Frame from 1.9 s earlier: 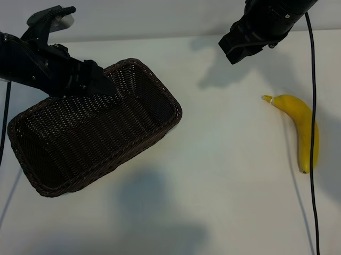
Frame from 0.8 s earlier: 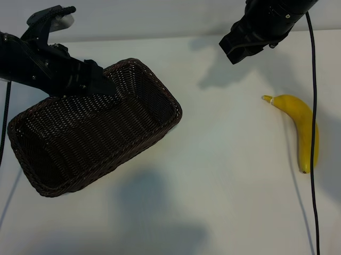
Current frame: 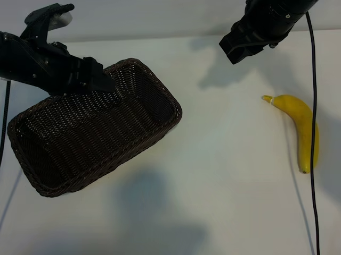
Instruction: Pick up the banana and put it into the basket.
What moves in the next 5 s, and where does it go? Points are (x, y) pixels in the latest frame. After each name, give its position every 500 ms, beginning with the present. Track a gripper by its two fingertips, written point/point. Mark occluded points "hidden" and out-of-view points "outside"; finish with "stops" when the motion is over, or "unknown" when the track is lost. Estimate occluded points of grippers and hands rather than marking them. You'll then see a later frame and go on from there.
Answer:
dark brown wicker basket: (95, 128) (95, 128) (95, 128) (95, 128) (100, 128) (105, 127) (113, 125) (122, 121) (131, 119) (135, 118) (137, 116)
robot's left gripper: (93, 89)/(114, 87) (18, 92)/(48, 87) outside/(25, 139) outside/(24, 149) (24, 164)/(50, 151) (45, 165)/(59, 157) (47, 163)/(61, 156) (57, 138)/(70, 133) (62, 119)/(68, 117) (66, 117)/(72, 116) (69, 111)/(74, 110)
robot's right gripper: (232, 59)/(246, 52) (232, 59)/(246, 52) (233, 61)/(247, 53) (233, 63)/(248, 55) (234, 63)/(248, 55) (234, 63)/(248, 56) (234, 64)/(248, 56) (234, 64)/(249, 57) (234, 65)/(249, 58) (235, 66)/(250, 60) (235, 67)/(250, 60)

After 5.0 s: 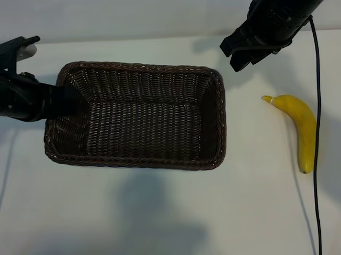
dark brown wicker basket: (137, 116) (143, 104) (148, 100) (150, 102) (150, 104) (150, 104) (151, 106) (152, 108) stops
robot's left gripper: (70, 111)/(75, 110) (80, 101)/(85, 100) (88, 98)/(93, 96) (90, 104)/(95, 103) (90, 104)/(95, 103) (90, 104)/(95, 103) (91, 108)/(96, 106) (92, 109)/(97, 107) (91, 116)/(108, 107) (72, 116)/(92, 110) (42, 102)/(66, 98)

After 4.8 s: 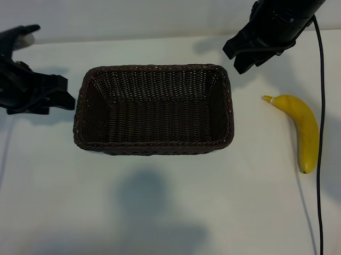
robot's left gripper: (50, 109)/(73, 105) (32, 97)/(57, 95) (31, 98)/(56, 98) (31, 98)/(56, 98) (30, 98)/(56, 98) (30, 96)/(55, 96) stops
robot's right gripper: (239, 69)/(254, 63) (239, 69)/(254, 63) (241, 69)/(256, 62) (269, 66)/(297, 47) (274, 63)/(301, 47) (306, 109)/(332, 96) (291, 106)/(316, 97) (286, 112)/(309, 102) (293, 114)/(316, 106) (295, 131)/(317, 122) (292, 129)/(314, 122)

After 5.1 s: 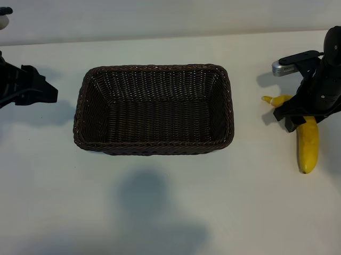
yellow banana: (301, 127) (300, 127) (299, 127) (298, 127) (300, 120) (307, 110) (305, 102) (278, 97) (243, 96) (214, 98) (197, 94)
robot's right gripper: (291, 129)/(314, 122) (287, 127)/(310, 120) (288, 130)/(307, 124) (290, 128)/(305, 124) (291, 121)/(307, 116) (299, 106)/(316, 102) (298, 99)/(316, 94) (268, 96)/(284, 89) (233, 97)/(248, 87) (203, 97)/(216, 84) (186, 87)/(198, 74)

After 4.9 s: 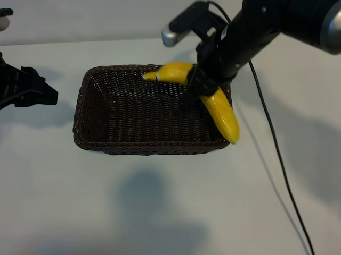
yellow banana: (201, 93) (183, 97) (170, 98) (163, 101) (161, 104) (159, 108) (160, 116) (159, 117) (156, 120) (157, 130) (158, 129)
robot's right gripper: (190, 93)/(202, 81) (173, 99)/(183, 85) (151, 96)/(159, 82) (153, 104)/(159, 89) (151, 108)/(156, 93) (149, 111)/(154, 96) (151, 122)/(156, 108) (149, 123)/(154, 109) (146, 127)/(152, 113) (145, 133)/(155, 114) (146, 116)/(157, 97)

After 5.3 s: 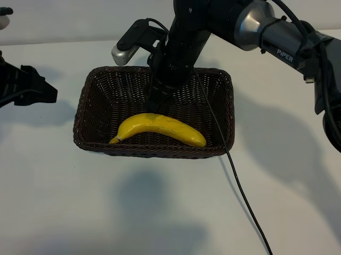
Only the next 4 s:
robot's right gripper: (152, 110)/(163, 91) (164, 97)/(176, 79) (188, 74)/(202, 57) (196, 56)/(212, 38) (207, 67)/(225, 51) (212, 77)/(231, 61) (213, 80)/(232, 64) stops

